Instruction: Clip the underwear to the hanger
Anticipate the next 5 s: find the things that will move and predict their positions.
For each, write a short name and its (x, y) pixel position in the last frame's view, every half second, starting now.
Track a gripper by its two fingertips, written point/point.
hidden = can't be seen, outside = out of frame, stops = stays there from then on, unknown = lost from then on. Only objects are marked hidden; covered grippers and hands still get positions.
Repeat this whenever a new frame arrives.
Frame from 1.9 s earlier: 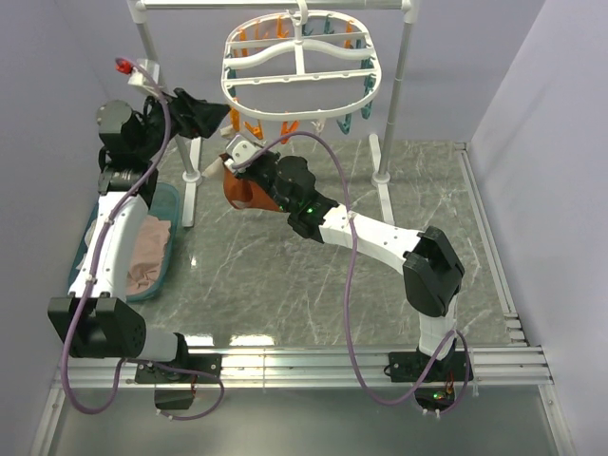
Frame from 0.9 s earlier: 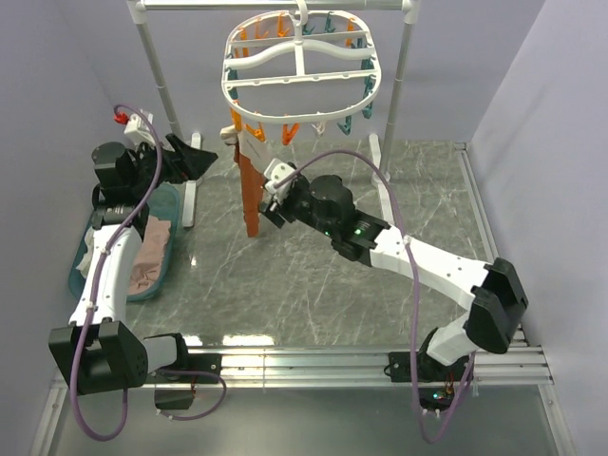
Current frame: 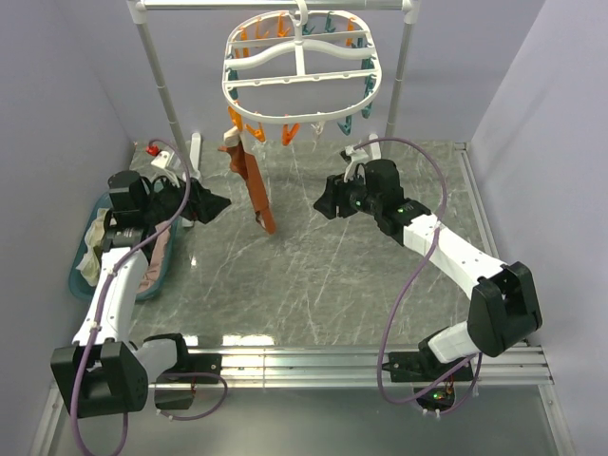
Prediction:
robot's left gripper: (210, 192)/(229, 200) (224, 185)/(243, 203) (263, 153)/(280, 169) (274, 142)/(292, 154) (277, 136)/(295, 148) (282, 135)/(297, 146) (284, 134)/(294, 141) (287, 138)/(293, 142) (287, 138)/(294, 143) (278, 145)/(292, 154) (264, 143)/(285, 155)
robot's right gripper: (315, 205)/(328, 200) (323, 212)/(334, 208) (328, 185)/(339, 180) (319, 163)/(329, 157) (314, 153)/(326, 147) (307, 144)/(319, 140) (292, 141)/(306, 141) (284, 132)/(301, 133) (284, 125)/(295, 126) stops

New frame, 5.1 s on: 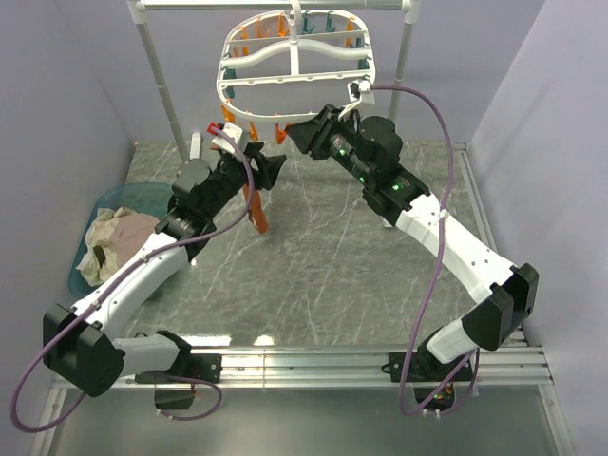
robot's left gripper: (263, 144)/(284, 155) (269, 137)/(291, 150) (277, 128)/(294, 139) (283, 132)/(290, 137) (284, 134)/(288, 137) (285, 134)/(290, 137) (282, 133)/(291, 139) (269, 150)/(285, 165) (262, 153)/(277, 167) (292, 207)/(297, 229) (299, 192)/(303, 215)
robot's right gripper: (287, 127)/(293, 128) (286, 128)/(292, 129) (285, 128)/(293, 129) (278, 128)/(294, 129) (274, 122)/(292, 124) (270, 126)/(286, 127) (276, 125)/(278, 125) stops

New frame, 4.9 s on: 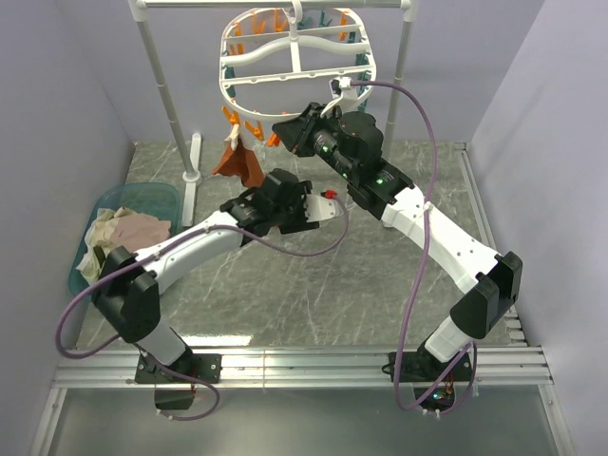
robot's left gripper: (296, 196)/(300, 218) (299, 185)/(303, 208) (267, 174)/(272, 204) (251, 188)/(254, 216) (251, 201)/(252, 208) (251, 210)/(251, 213) (277, 186)/(277, 217) (254, 183)/(254, 194) (253, 183)/(253, 196) (249, 173)/(249, 192) (242, 183)/(242, 183)

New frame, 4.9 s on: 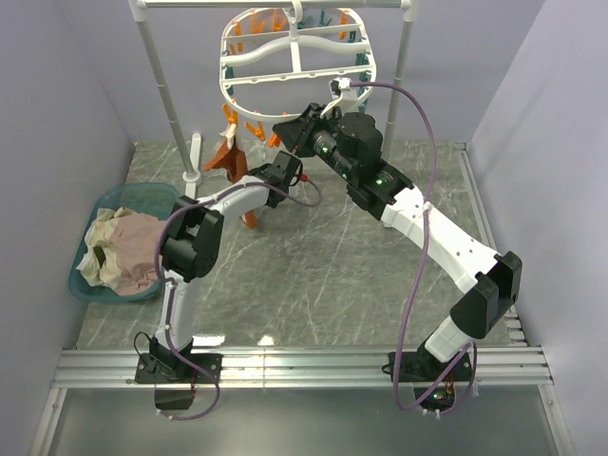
rust-orange underwear with cream waistband: (236, 170) (237, 182) (221, 175) (225, 166) (235, 167) (254, 176) (240, 167) (244, 181) (249, 194) (254, 187) (259, 178)
robot's left gripper: (241, 180)/(241, 180) (244, 189)/(244, 189) (224, 190)/(225, 195) (215, 168)/(219, 189) (222, 179)/(222, 179) (268, 151)/(262, 180) (252, 163)/(252, 163) (251, 180)/(251, 180) (253, 203)/(253, 203) (257, 189)/(257, 189) (258, 170)/(258, 170)

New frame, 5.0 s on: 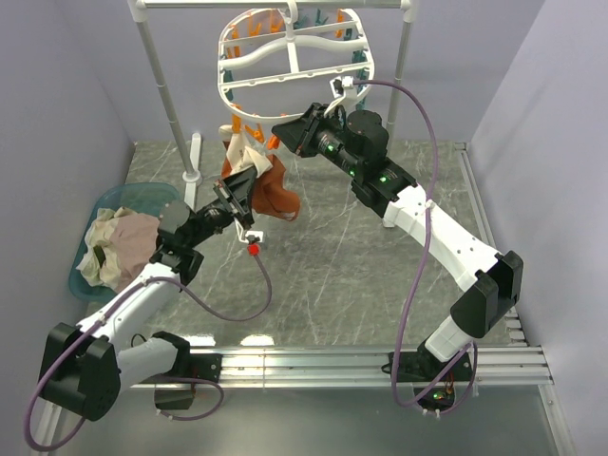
rust-orange underwear with cream waistband: (259, 178) (263, 172) (265, 173) (264, 173) (264, 172) (265, 171) (266, 170) (267, 170) (267, 168) (266, 162) (261, 164)
white oval clip hanger: (295, 67) (287, 68) (287, 68) (288, 68) (288, 67) (287, 67) (286, 67) (285, 67) (282, 66) (278, 66) (274, 71)
robot's left gripper: (258, 169)/(258, 169) (264, 161)/(264, 161) (265, 157)/(265, 157) (263, 157)/(263, 157) (267, 155)/(267, 155) (269, 152)/(269, 152) (270, 150)/(270, 150) (272, 151)/(272, 151) (273, 151)/(273, 151) (276, 150)/(276, 150) (276, 153)/(277, 165)
robot's right gripper: (275, 128)/(277, 128) (272, 129)/(274, 129) (273, 129)/(275, 129) (273, 128)/(276, 128) (275, 128)/(277, 128) (274, 128)/(277, 128) (275, 127)/(277, 128) (275, 128)/(277, 128) (273, 127)/(279, 128) (270, 129)/(283, 130) (276, 137)/(294, 138)

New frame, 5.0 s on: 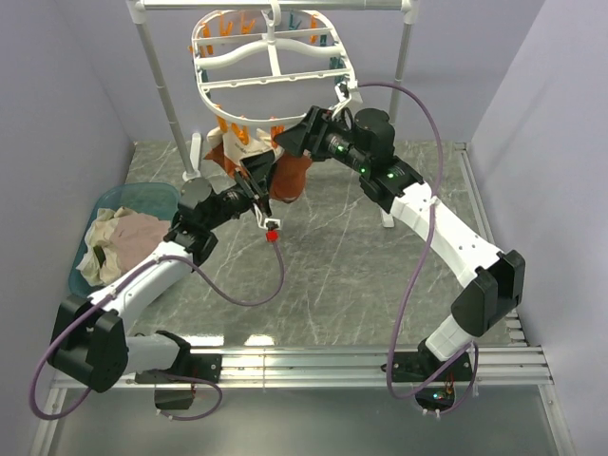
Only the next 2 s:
robot's left gripper: (276, 153)/(277, 165) (262, 169)/(264, 195) (241, 193)/(255, 226) (193, 190)/(228, 203) (186, 218)/(219, 219)
robot's right gripper: (276, 137)/(294, 138) (292, 150)/(311, 147) (307, 170)/(327, 159) (361, 190)/(386, 179) (393, 223)/(420, 219)

